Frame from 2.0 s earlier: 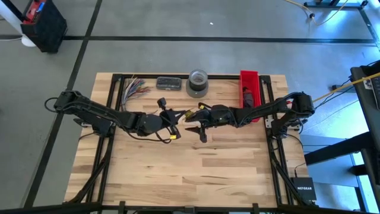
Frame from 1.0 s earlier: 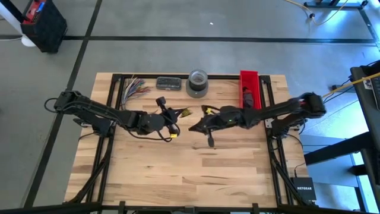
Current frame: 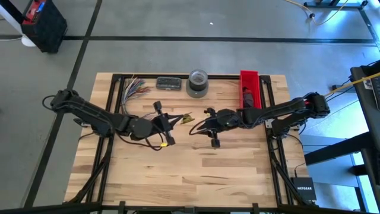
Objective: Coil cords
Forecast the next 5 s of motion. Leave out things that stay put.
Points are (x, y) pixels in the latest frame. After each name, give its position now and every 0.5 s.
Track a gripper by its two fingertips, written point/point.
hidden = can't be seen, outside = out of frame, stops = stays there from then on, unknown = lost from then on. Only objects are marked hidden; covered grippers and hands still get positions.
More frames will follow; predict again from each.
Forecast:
small black wire spool: (187, 118) (188, 117) (189, 116) (186, 114) (184, 111) (185, 112) (185, 112) (185, 113) (185, 113) (183, 113) (178, 114)
robot's left gripper: (183, 115)/(183, 115) (184, 113)/(184, 113) (184, 113)/(184, 113) (183, 111)/(183, 111) (180, 109)/(180, 109) (180, 109)/(180, 109) (181, 110)/(181, 110) (181, 110)/(181, 110) (181, 110)/(181, 110) (177, 109)/(177, 109) (172, 114)/(172, 114)
robot's right gripper: (198, 133)/(197, 130) (186, 129)/(187, 121) (179, 128)/(179, 124) (179, 134)/(179, 134) (199, 121)/(200, 120) (193, 139)/(193, 135) (188, 132)/(188, 123) (180, 130)/(180, 123) (180, 131)/(180, 130) (196, 125)/(196, 125) (197, 131)/(197, 130)

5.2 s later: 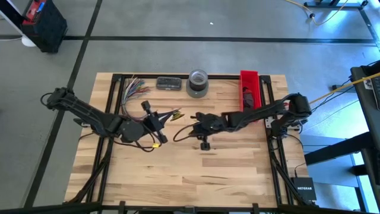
small black wire spool: (176, 114) (177, 107) (178, 105) (180, 107) (181, 107) (182, 106) (182, 105) (182, 106) (182, 108) stops
robot's left gripper: (172, 112)/(172, 112) (177, 108)/(177, 108) (177, 105)/(177, 105) (177, 106)/(177, 106) (178, 105)/(178, 105) (178, 105)/(178, 105) (178, 103)/(178, 103) (177, 103)/(177, 103) (177, 106)/(177, 106) (179, 108)/(179, 108) (179, 108)/(179, 108)
robot's right gripper: (189, 136)/(189, 135) (199, 131)/(198, 124) (196, 121)/(197, 114) (193, 117)/(195, 110) (190, 116)/(191, 110) (189, 114)/(189, 111) (188, 117)/(188, 117) (185, 125)/(185, 125) (198, 113)/(198, 112) (204, 111)/(204, 111) (207, 116)/(209, 110)

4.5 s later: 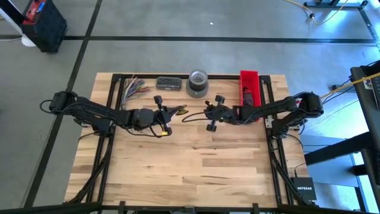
small black wire spool: (181, 111) (181, 111) (182, 111) (182, 110) (184, 110) (183, 108) (181, 106) (179, 109) (177, 113) (180, 118) (183, 115)
robot's left gripper: (179, 108)/(179, 108) (179, 108)/(179, 108) (179, 108)/(179, 108) (179, 109)/(179, 109) (181, 106)/(181, 106) (181, 106)/(181, 106) (178, 103)/(178, 103) (177, 107)/(177, 107) (174, 112)/(174, 112) (177, 116)/(177, 116) (178, 111)/(178, 111)
robot's right gripper: (204, 111)/(204, 111) (207, 116)/(209, 110) (194, 119)/(195, 112) (187, 122)/(188, 115) (184, 122)/(185, 115) (180, 120)/(180, 118) (181, 125)/(181, 124) (192, 119)/(192, 119) (205, 109)/(205, 109) (203, 117)/(204, 113) (195, 119)/(196, 112)

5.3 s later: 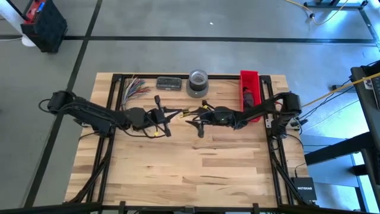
small black wire spool: (185, 112) (186, 109) (186, 109) (187, 109) (185, 105) (181, 107) stops
robot's left gripper: (181, 110)/(181, 110) (183, 105)/(183, 105) (180, 104)/(180, 104) (183, 108)/(183, 108) (180, 104)/(180, 104) (178, 106)/(178, 106) (176, 111)/(176, 111) (173, 107)/(173, 107) (173, 106)/(173, 106) (176, 109)/(176, 109) (177, 109)/(177, 109)
robot's right gripper: (185, 121)/(187, 114) (181, 121)/(183, 114) (184, 126)/(184, 118) (179, 127)/(180, 120) (181, 123)/(181, 122) (190, 119)/(190, 119) (206, 114)/(207, 113) (202, 125)/(202, 123) (199, 122)/(200, 117) (188, 122)/(189, 117) (186, 123)/(187, 116)

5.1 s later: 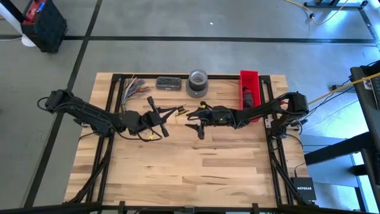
small black wire spool: (181, 110) (186, 107) (188, 105) (188, 105) (186, 104) (184, 109) (184, 111) (180, 105) (173, 101) (171, 104) (174, 118)
thin yellow wire: (188, 122) (187, 120) (187, 118) (186, 118) (186, 120) (194, 117) (193, 120) (186, 123) (185, 119) (186, 118) (187, 121)
robot's left gripper: (177, 108)/(177, 108) (182, 105)/(182, 105) (183, 104)/(183, 104) (183, 104)/(183, 104) (182, 103)/(182, 103) (181, 107)/(181, 107) (178, 114)/(178, 114) (174, 101)/(174, 101) (173, 104)/(173, 104) (168, 104)/(168, 104) (172, 114)/(172, 114)
robot's right gripper: (185, 124)/(187, 115) (183, 127)/(183, 118) (183, 126)/(183, 119) (182, 123)/(182, 119) (181, 129)/(181, 129) (198, 114)/(198, 114) (200, 117)/(200, 116) (185, 142)/(185, 142) (192, 138)/(190, 132) (200, 130)/(199, 123) (197, 121)/(197, 115)

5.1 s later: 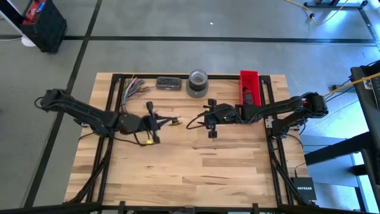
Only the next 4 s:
small black wire spool: (175, 121) (174, 115) (173, 114) (173, 114) (173, 114) (173, 114) (174, 111) (174, 108) (175, 105)
thin yellow wire: (187, 121) (185, 118) (184, 118) (183, 118) (183, 118) (183, 117) (183, 114) (184, 112) (184, 109)
robot's left gripper: (172, 118)/(172, 118) (170, 111)/(170, 111) (170, 111)/(170, 111) (170, 111)/(170, 111) (170, 111)/(170, 111) (170, 111)/(170, 111) (172, 107)/(172, 107) (171, 100)/(171, 100) (172, 103)/(172, 103)
robot's right gripper: (197, 122)/(197, 116) (194, 117)/(194, 111) (190, 122)/(191, 116) (187, 121)/(188, 116) (188, 125)/(188, 119) (184, 121)/(184, 118) (184, 124)/(184, 123) (180, 128)/(180, 128) (191, 127)/(191, 122)

